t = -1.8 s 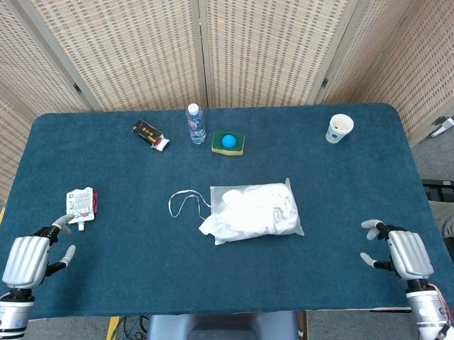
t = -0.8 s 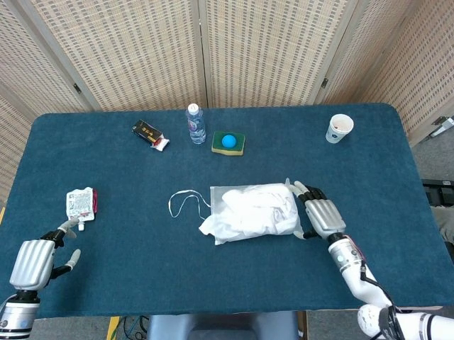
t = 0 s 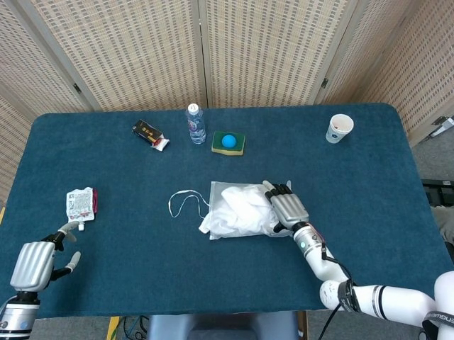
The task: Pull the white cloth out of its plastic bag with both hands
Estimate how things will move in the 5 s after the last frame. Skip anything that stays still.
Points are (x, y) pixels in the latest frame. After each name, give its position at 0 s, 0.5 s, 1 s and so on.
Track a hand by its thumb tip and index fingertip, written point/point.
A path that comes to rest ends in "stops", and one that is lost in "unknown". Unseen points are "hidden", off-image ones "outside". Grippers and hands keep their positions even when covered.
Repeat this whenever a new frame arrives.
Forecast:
white cloth: (247, 211) (245, 212) (241, 207) (242, 196) (237, 188) (226, 189) (217, 194) (210, 198) (206, 201) (206, 205) (204, 209)
translucent plastic bag: (250, 210) (249, 210) (247, 206) (248, 196) (246, 186) (238, 185) (229, 190) (222, 194) (216, 199) (212, 204) (210, 208)
left robot hand: (79, 254)/(78, 223) (78, 254)/(79, 225) (79, 253)/(80, 226) (83, 248)/(85, 222) (99, 231)/(101, 205) (133, 218)/(137, 186) (153, 214)/(158, 180) (165, 215)/(170, 184) (170, 222)/(174, 190) (175, 231)/(181, 192) (179, 234)/(188, 200)
right robot hand: (272, 230)/(264, 183) (270, 231)/(258, 192) (268, 223)/(258, 198) (269, 215)/(258, 189) (269, 208)/(256, 181) (262, 207)/(247, 183) (257, 210)/(241, 188) (251, 212)/(236, 192) (246, 214)/(229, 196) (243, 216)/(226, 197) (240, 217)/(223, 199)

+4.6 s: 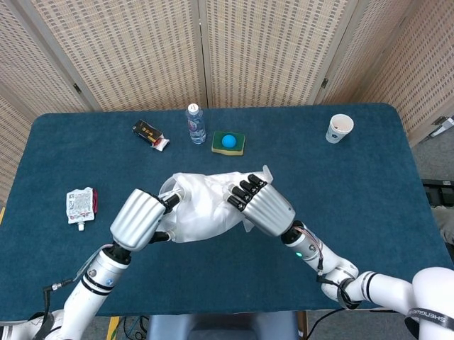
white cloth: (206, 206) (204, 210) (203, 209) (202, 207) (199, 202) (196, 204) (204, 215) (205, 227) (204, 232) stops
translucent plastic bag: (211, 205) (209, 208) (211, 207) (213, 205) (217, 200) (219, 203) (224, 213) (219, 227) (216, 233) stops
left robot hand: (176, 232)/(183, 193) (180, 234)/(189, 202) (178, 232)/(184, 202) (175, 229)/(178, 202) (165, 222)/(167, 198) (160, 221)/(161, 199) (167, 230)/(170, 208) (170, 237)/(174, 216) (171, 241)/(176, 221) stops
right robot hand: (243, 216)/(226, 198) (240, 217)/(222, 199) (240, 217)/(223, 198) (242, 216)/(225, 197) (249, 213)/(231, 191) (252, 211)/(234, 186) (255, 209)/(233, 177) (257, 211)/(237, 176) (263, 221)/(247, 192) (268, 230)/(255, 207) (267, 228)/(256, 210)

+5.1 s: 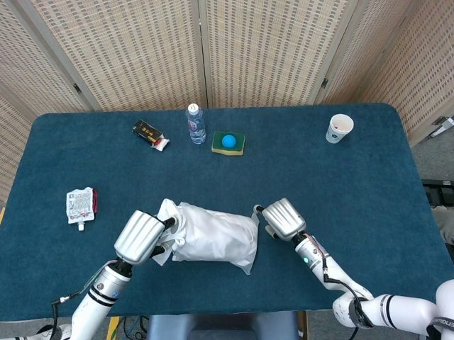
white cloth: (205, 234) (204, 234) (204, 234) (204, 234) (204, 234) (204, 235) (204, 236) (204, 233) (199, 225) (199, 219) (205, 218)
translucent plastic bag: (216, 234) (216, 234) (216, 234) (216, 234) (216, 234) (216, 235) (216, 236) (219, 234) (226, 227) (243, 222) (266, 220)
left robot hand: (170, 244)/(177, 224) (169, 244)/(175, 223) (169, 244)/(175, 224) (168, 245)/(174, 224) (168, 245)/(174, 225) (168, 245)/(173, 225) (167, 246)/(173, 225) (162, 243)/(167, 222) (148, 235)/(150, 213) (137, 229)/(137, 207) (133, 226)/(133, 204)
right robot hand: (267, 227)/(255, 210) (262, 225)/(253, 210) (262, 225)/(252, 211) (260, 225)/(251, 211) (258, 225)/(249, 210) (257, 225)/(247, 210) (256, 225)/(248, 212) (260, 222)/(253, 210) (270, 219)/(262, 206) (288, 215)/(281, 201) (312, 210)/(306, 195)

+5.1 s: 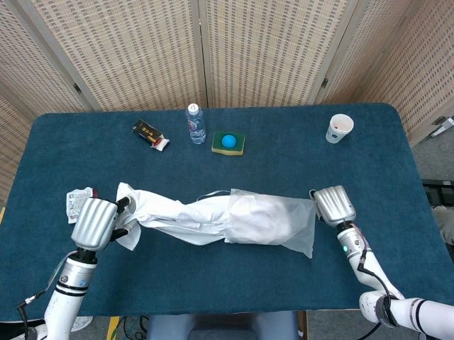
translucent plastic bag: (270, 220) (290, 217) (306, 213) (316, 209) stops
left robot hand: (133, 225)/(132, 203) (133, 226)/(131, 203) (130, 225)/(128, 203) (128, 222)/(127, 199) (131, 222)/(130, 199) (126, 220)/(124, 197) (127, 222)/(126, 193) (125, 223)/(125, 172) (94, 221)/(91, 176) (55, 234)/(48, 189) (43, 242)/(37, 198)
right robot hand: (317, 208)/(311, 194) (336, 204)/(331, 189) (351, 198)/(348, 181) (360, 191)/(357, 172) (360, 188)/(357, 170) (365, 186)/(363, 166) (357, 188)/(354, 167) (344, 196)/(341, 163) (343, 206)/(342, 170) (369, 224)/(371, 187) (377, 239)/(381, 203)

